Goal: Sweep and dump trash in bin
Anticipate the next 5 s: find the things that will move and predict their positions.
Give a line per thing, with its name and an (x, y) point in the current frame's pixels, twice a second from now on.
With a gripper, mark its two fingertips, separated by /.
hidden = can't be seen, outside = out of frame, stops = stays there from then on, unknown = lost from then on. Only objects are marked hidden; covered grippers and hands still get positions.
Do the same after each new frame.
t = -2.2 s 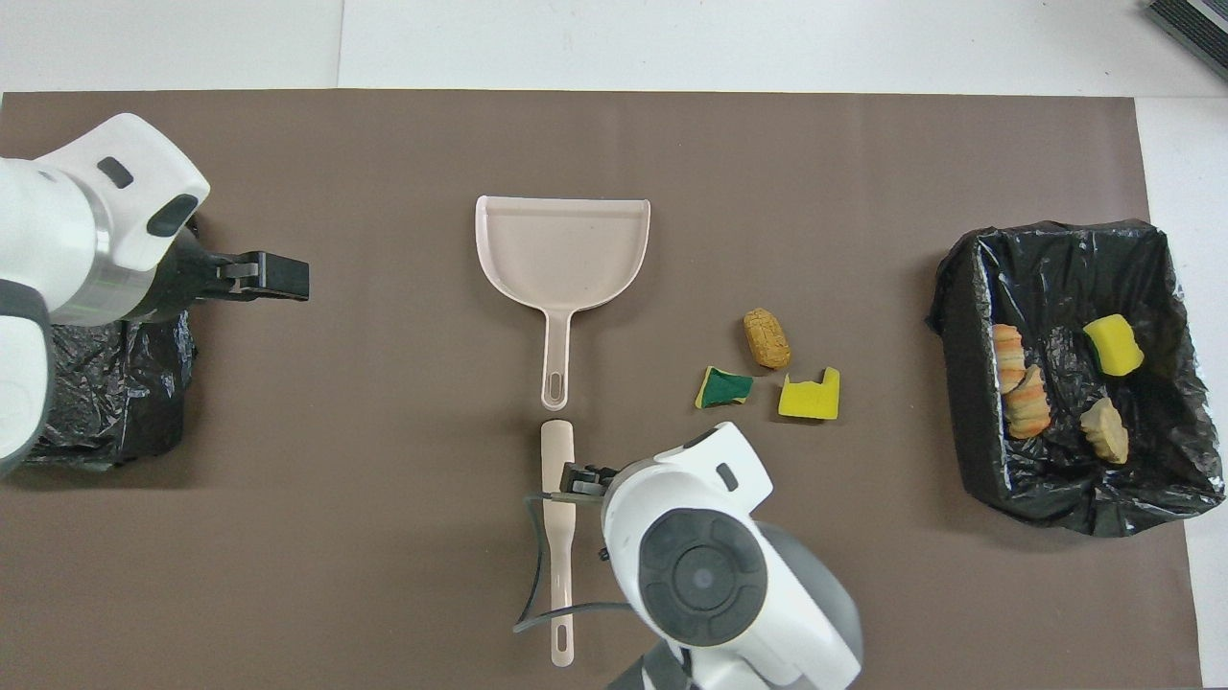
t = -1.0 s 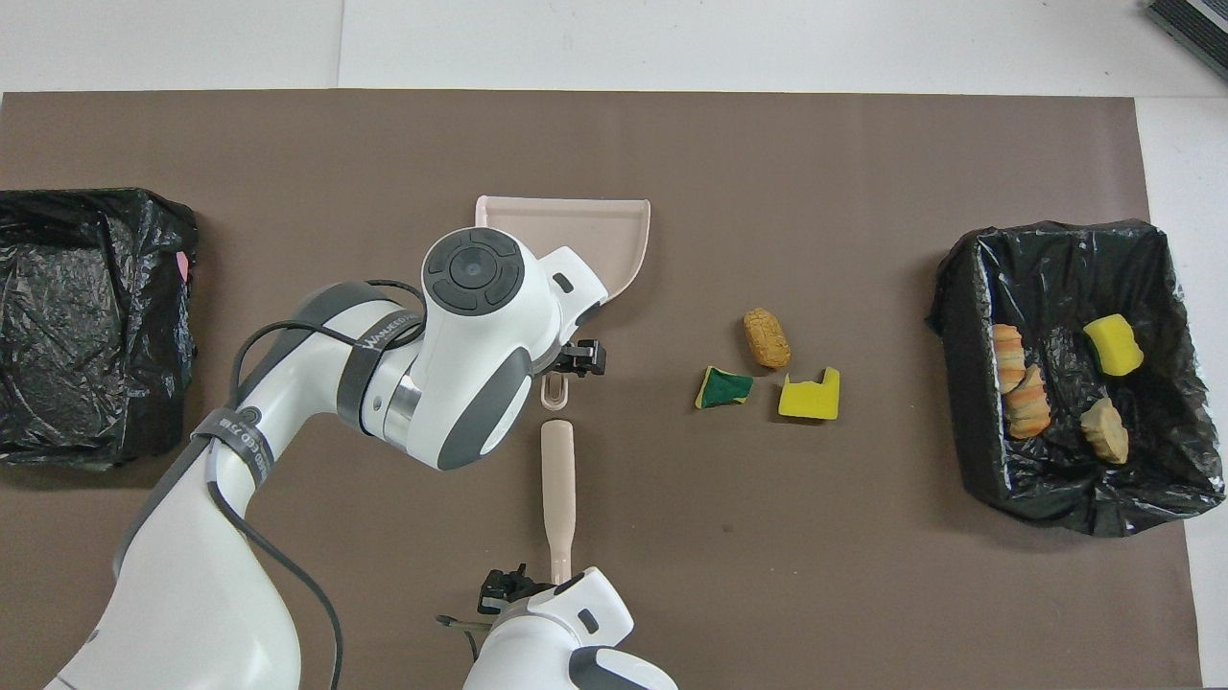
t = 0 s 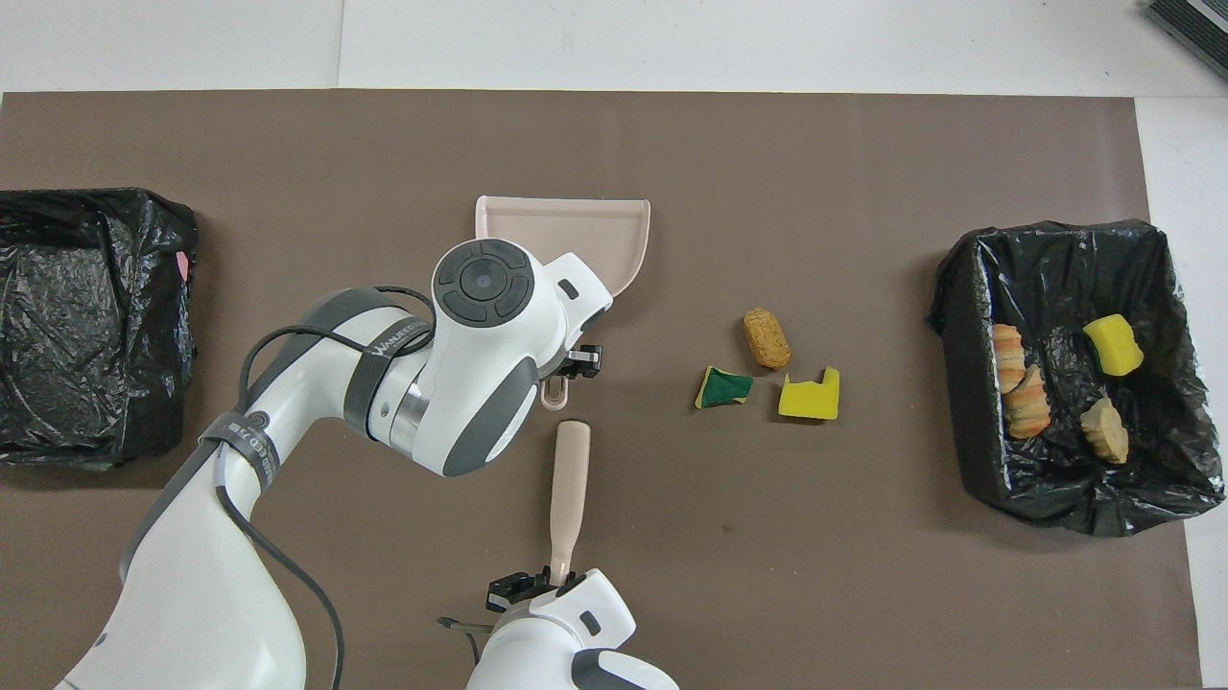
beige dustpan: (562, 268) (523, 232) (444, 235) (385, 296) (447, 361) (502, 388) (517, 390) (516, 389) (514, 387) stops
beige hand brush: (564, 535) (646, 511) (724, 461) (813, 415) (865, 410) (859, 422) (829, 418) (789, 404) (689, 425) (612, 450) (644, 407)
brown bread nugget: (766, 337) (766, 337) (766, 337) (766, 337) (766, 337) (766, 337) (760, 332) (735, 326) (655, 327) (598, 330) (591, 329)
green and yellow sponge piece: (723, 387) (723, 387) (723, 387) (723, 387) (723, 387) (723, 387) (714, 386) (684, 386) (583, 390) (493, 392) (489, 388)
yellow notched sponge piece: (810, 397) (810, 397) (810, 397) (810, 397) (810, 397) (799, 394) (776, 385) (736, 375) (628, 396) (525, 431) (522, 426)
robot's left gripper: (545, 359)/(521, 355) (470, 324)/(446, 315) (289, 352)/(268, 333) (268, 391)/(258, 367) (364, 429)/(359, 404) (405, 440)/(397, 416) stops
robot's right gripper: (584, 582)/(564, 578) (660, 551)/(639, 546) (770, 476)/(748, 474) (845, 442)/(823, 438) (886, 459)/(865, 457) (865, 479)/(845, 478) (829, 444)/(809, 446) (768, 438)/(749, 440) (693, 473)/(674, 475) (618, 502)/(599, 505) (675, 440)/(654, 444)

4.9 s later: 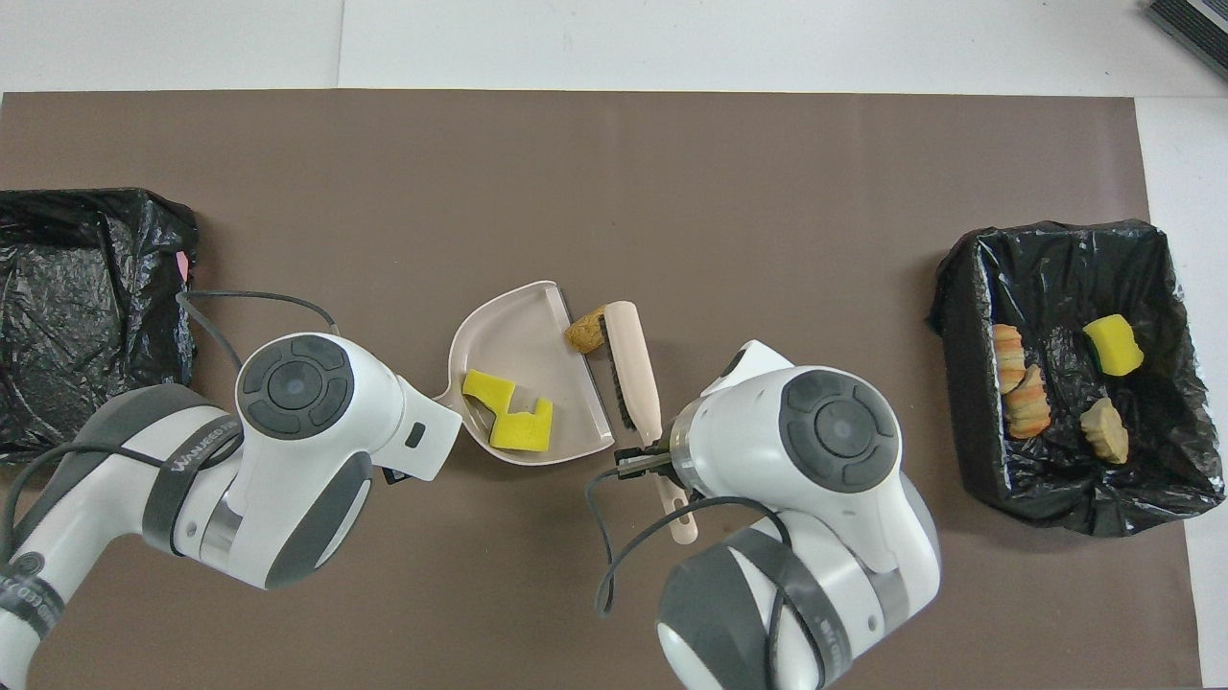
beige dustpan: (507, 383) (503, 375) (503, 374) (503, 374) (505, 372) (504, 372) (503, 370) (480, 334) (424, 309) (368, 297) (54, 302)
beige hand brush: (645, 414) (640, 364) (585, 380) (568, 399) (662, 364) (679, 366) (612, 396) (679, 421) (660, 481) (638, 510) (563, 571)
brown bread nugget: (591, 330) (594, 323) (587, 320) (602, 335) (610, 335) (606, 338) (547, 371) (519, 333) (464, 309) (410, 297) (67, 292)
green and yellow sponge piece: (489, 389) (486, 382) (485, 381) (485, 381) (485, 381) (485, 381) (484, 380) (459, 345) (401, 319) (345, 306) hidden
yellow notched sponge piece: (522, 427) (522, 419) (520, 418) (520, 418) (522, 416) (522, 416) (522, 418) (500, 380) (443, 355) (387, 344) (57, 341)
robot's left gripper: (398, 435)/(390, 411) (399, 432)/(389, 409) (398, 432)/(388, 409) (399, 431)/(389, 409) (400, 430)/(390, 408) (400, 430)/(390, 408) (401, 430)/(390, 408) (384, 405)/(372, 384) (228, 366)/(215, 343) (2, 357)/outside outside
robot's right gripper: (664, 459)/(643, 463) (659, 385)/(640, 391) (592, 429)/(574, 436) (646, 426)/(626, 433) (722, 378)/(703, 384) (654, 425)/(636, 432) (634, 436)/(615, 443) (706, 462)/(684, 466) (651, 560)/(627, 562) (583, 618)/(561, 620) (565, 621)/(533, 622)

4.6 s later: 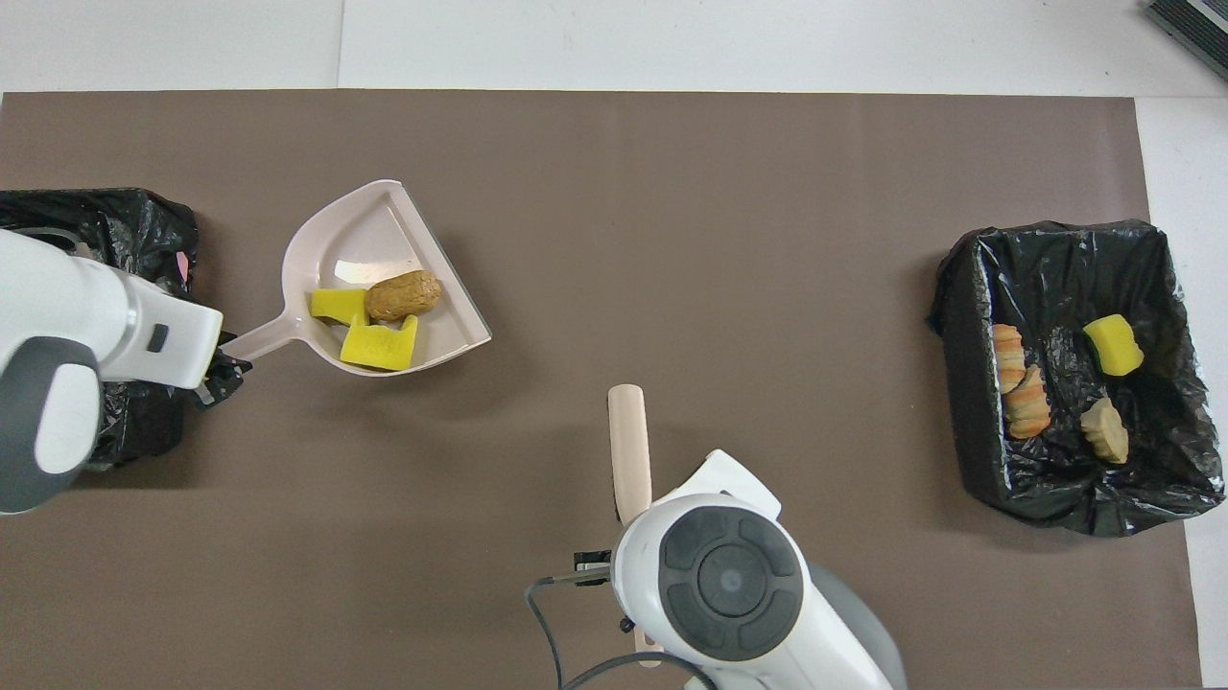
beige dustpan: (361, 295) (5, 303) (0, 339) (0, 345) hidden hidden hidden (118, 231) (336, 214) (471, 236) (553, 273)
beige hand brush: (635, 514) (552, 580) (564, 579) stops
brown bread nugget: (403, 295) (13, 291) (6, 342) (32, 373) (58, 410) (58, 412) (58, 412) (58, 412) (58, 412) hidden (58, 412)
green and yellow sponge piece: (338, 305) hidden hidden hidden (4, 330) (4, 330) (4, 330) (4, 330) (4, 330) hidden (4, 330)
yellow notched sponge piece: (380, 343) (5, 341) hidden hidden (29, 353) (36, 349) (42, 347) (42, 347) (42, 347) hidden (42, 347)
robot's left gripper: outside outside outside outside outside outside outside outside (313, 329)/(281, 323) (486, 357)/(459, 357) (551, 383)/(527, 380)
robot's right gripper: (578, 622)/(556, 623) (567, 617)/(529, 619) (616, 565)/(533, 567) (735, 476)/(643, 488) (914, 381)/(824, 401) (1105, 340)/(1012, 345) (1175, 357)/(1077, 354) (1186, 352)/(1083, 347) (1184, 341)/(1077, 341) stops

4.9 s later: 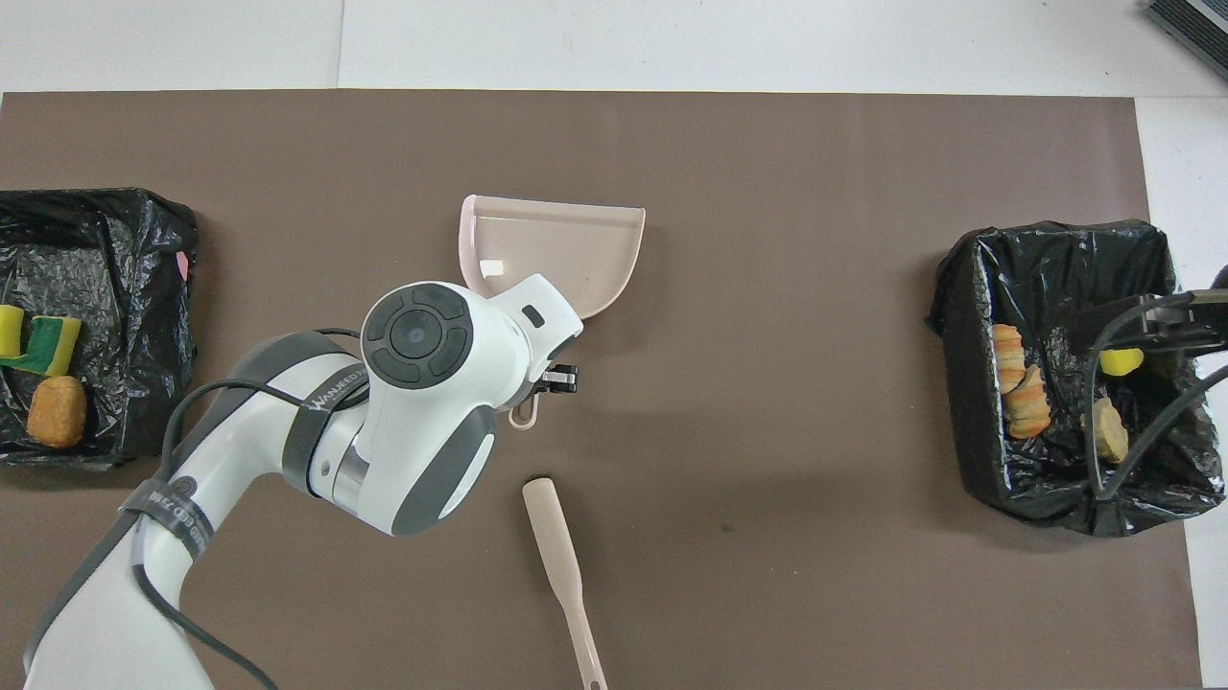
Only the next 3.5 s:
beige dustpan: (549, 270) (562, 281) stops
robot's left gripper: (543, 382)/(519, 379) (564, 389)/(540, 388) (574, 391)/(546, 391) (547, 348)/(475, 353) (373, 329)/(288, 325) (216, 357)/(124, 346) (118, 344)/(7, 331) (113, 342)/(1, 330)
robot's right gripper: (1182, 342)/(1076, 341) (1181, 342)/(1075, 341) (1138, 344)/(1033, 340) (1147, 341)/(1042, 338) (1155, 360)/(1049, 356) stops

